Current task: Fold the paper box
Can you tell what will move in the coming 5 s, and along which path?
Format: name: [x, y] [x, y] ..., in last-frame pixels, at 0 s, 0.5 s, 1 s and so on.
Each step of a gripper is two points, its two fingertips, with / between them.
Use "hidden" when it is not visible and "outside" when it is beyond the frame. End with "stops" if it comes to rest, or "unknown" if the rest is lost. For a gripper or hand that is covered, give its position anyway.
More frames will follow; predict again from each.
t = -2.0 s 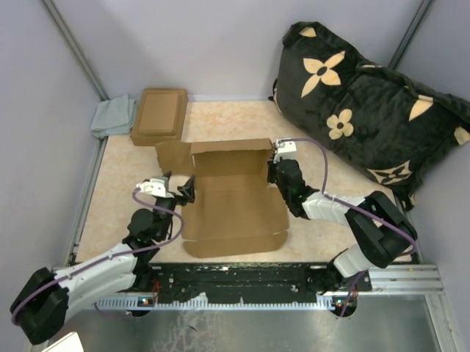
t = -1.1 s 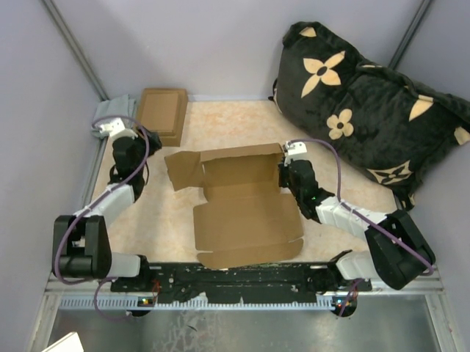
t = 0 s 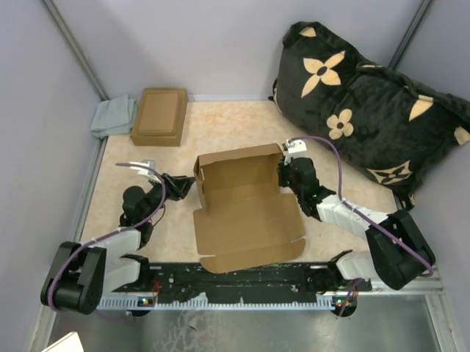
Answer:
brown cardboard folding box: [248, 208] [250, 208] [250, 210] [250, 210] [247, 209] [241, 207] [235, 204] [234, 204] [233, 203] [232, 205] [236, 207]
robot's left gripper: [186, 176]/[194, 177] [197, 182]/[204, 184] [196, 182]/[203, 184] [196, 185]/[205, 187] [196, 187]/[206, 190] [194, 181]/[206, 183] [193, 174]/[199, 175] [197, 172]/[206, 174] [199, 168]/[199, 168] [197, 171]/[197, 171] [185, 176]/[205, 174]

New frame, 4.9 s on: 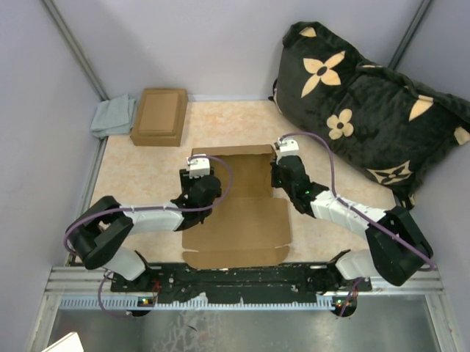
brown cardboard folding box: [236, 208] [237, 207] [238, 204] [239, 196] [238, 198] [238, 199] [238, 199] [238, 199] [238, 198] [238, 194] [238, 188]
robot's left gripper: [187, 175]/[203, 173] [181, 179]/[205, 175] [177, 182]/[202, 181] [170, 186]/[195, 184] [168, 185]/[193, 183] [164, 184]/[189, 182] [172, 186]/[188, 185] [169, 188]/[180, 186] [165, 187]/[177, 186] stops
robot's right gripper: [272, 171]/[272, 171] [267, 172]/[274, 171] [270, 169]/[270, 169] [276, 163]/[276, 163] [271, 174]/[281, 173] [272, 169]/[282, 167] [244, 178]/[254, 169] [229, 174]/[237, 162] [222, 169]/[230, 154] [228, 151]/[230, 149] [252, 129]/[252, 128]

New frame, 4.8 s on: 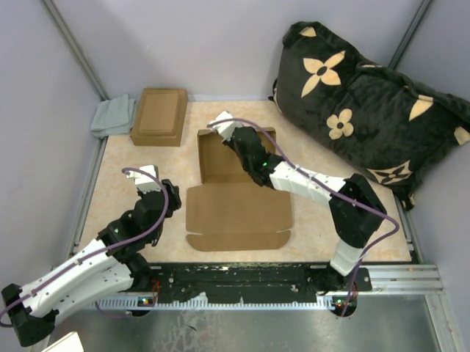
brown cardboard folding box: [239, 191] [238, 183] [238, 180] [237, 183] [231, 202] [224, 221] [223, 221] [223, 221] [224, 207] [225, 179] [196, 194]
robot's right gripper: [242, 133]/[242, 133] [252, 136]/[262, 131] [263, 127]/[274, 126] [269, 138]/[270, 138] [270, 168]/[274, 169] [252, 155]/[270, 154] [222, 154]/[232, 145] [212, 161]/[221, 150] [226, 155]/[229, 153] [280, 174]/[287, 174] [243, 204]/[253, 199]

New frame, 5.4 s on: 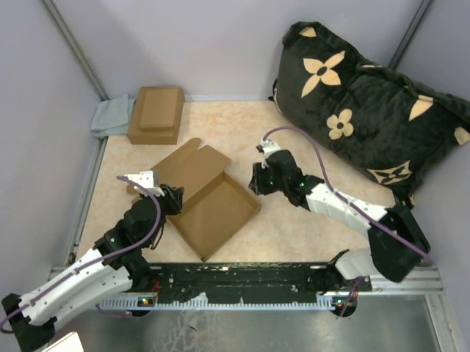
brown cardboard folding box: [196, 194] [196, 194] [198, 194] [224, 187] [235, 183] [234, 183] [235, 183] [236, 183] [230, 188] [228, 182] [226, 180]
robot's left gripper: [176, 188]/[181, 187] [172, 193]/[184, 191] [175, 196]/[190, 194] [187, 184]/[207, 181] [174, 178]/[188, 170] [188, 168]/[197, 161] [196, 158]/[200, 157] [197, 158]/[197, 158] [189, 171]/[189, 171] [184, 170]/[184, 170] [182, 169]/[182, 169]
robot's right gripper: [249, 186]/[254, 184] [233, 178]/[242, 174] [242, 189]/[245, 187] [274, 201]/[275, 201] [271, 201]/[273, 201] [269, 202]/[272, 201] [268, 203]/[271, 203] [262, 195]/[276, 193] [279, 163]/[295, 164] [270, 163]/[289, 164] [264, 159]/[276, 159]

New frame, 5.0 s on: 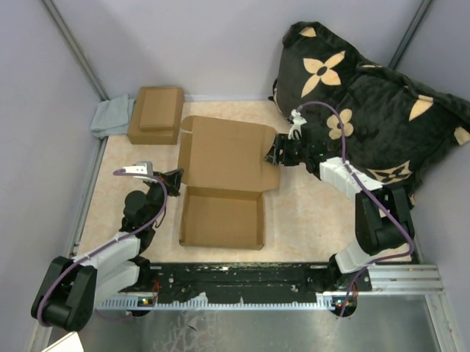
brown cardboard folding box: [226, 180] [224, 176] [228, 177] [234, 175] [237, 174] [238, 174] [239, 176] [239, 172] [235, 164] [232, 157] [233, 171]
robot's left gripper: [182, 169]/[182, 169] [181, 167]/[181, 167] [176, 164]/[184, 164] [166, 141]/[177, 140] [174, 153]/[186, 152] [186, 153]/[189, 153] [193, 154]/[193, 154] [195, 150]/[195, 150] [195, 144]/[195, 144] [195, 130]/[197, 130] [193, 153]/[196, 153]
robot's right gripper: [264, 159]/[275, 158] [259, 147]/[268, 146] [266, 149]/[266, 149] [274, 143]/[274, 143] [276, 143]/[276, 143] [275, 146]/[276, 145] [275, 143]/[279, 141] [279, 143]/[279, 143] [275, 141]/[275, 141] [273, 139]/[273, 139] [271, 147]/[271, 147]

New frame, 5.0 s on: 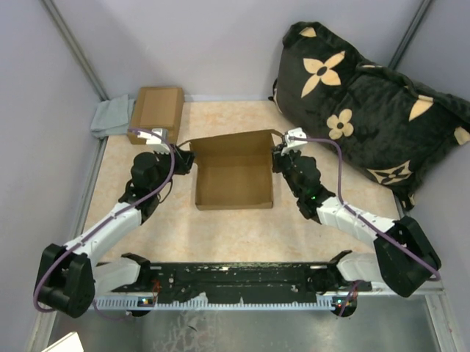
brown cardboard folding box: [234, 170] [230, 177] [228, 177] [228, 175] [228, 181] [228, 183] [228, 185] [229, 186] [229, 188] [225, 183] [230, 179]
robot's left gripper: [194, 152]/[196, 152] [190, 158]/[193, 158] [190, 159]/[193, 159] [189, 159]/[192, 159] [190, 164]/[193, 164] [182, 183]/[192, 181] [172, 183]/[181, 182] [178, 179]/[189, 177] [186, 186]/[198, 184] [188, 188]/[199, 187] [189, 178]/[201, 176]
robot's right gripper: [271, 146]/[271, 146] [270, 156]/[270, 156] [265, 154]/[265, 154] [263, 151]/[263, 151] [262, 156]/[263, 155] [270, 187]/[282, 184] [278, 183]/[292, 181] [263, 179]/[281, 177] [258, 183]/[275, 182] [252, 179]/[268, 179] [251, 167]/[267, 167]

